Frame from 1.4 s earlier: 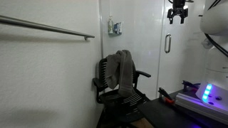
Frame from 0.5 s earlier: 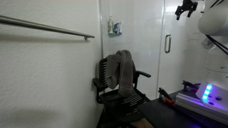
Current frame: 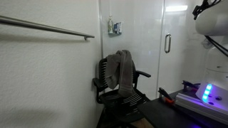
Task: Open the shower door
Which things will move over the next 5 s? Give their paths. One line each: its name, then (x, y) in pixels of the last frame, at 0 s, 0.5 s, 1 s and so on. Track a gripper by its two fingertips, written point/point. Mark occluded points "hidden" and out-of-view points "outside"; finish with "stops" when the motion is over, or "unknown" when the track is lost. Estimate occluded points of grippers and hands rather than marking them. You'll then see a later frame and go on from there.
gripper: (208, 17)/(196, 19) (204, 20)/(193, 23) (202, 32)/(192, 34) (202, 27)/(191, 31) (194, 30)/(184, 33) (191, 32)/(181, 34) (187, 28)/(178, 30) (184, 33)/(175, 35) stops

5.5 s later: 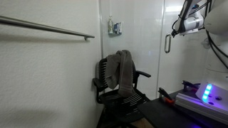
gripper: (183, 35)/(174, 37) (183, 34)/(174, 37) (180, 36)/(172, 38) (181, 36)/(173, 38) (182, 32)/(174, 34) (180, 34)/(172, 36) (183, 37)/(174, 39) (183, 36)/(174, 38) (178, 37)/(170, 39) (172, 41)/(168, 41) (171, 41)/(169, 41)

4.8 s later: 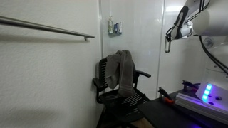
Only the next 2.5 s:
glass shower door: (185, 48) (188, 48) (192, 49) (195, 49) (198, 49) (199, 49)
gripper: (170, 41)/(168, 41) (172, 41)/(170, 41) (180, 41)/(178, 41) (192, 40)/(189, 41) (198, 40)/(195, 41) unknown

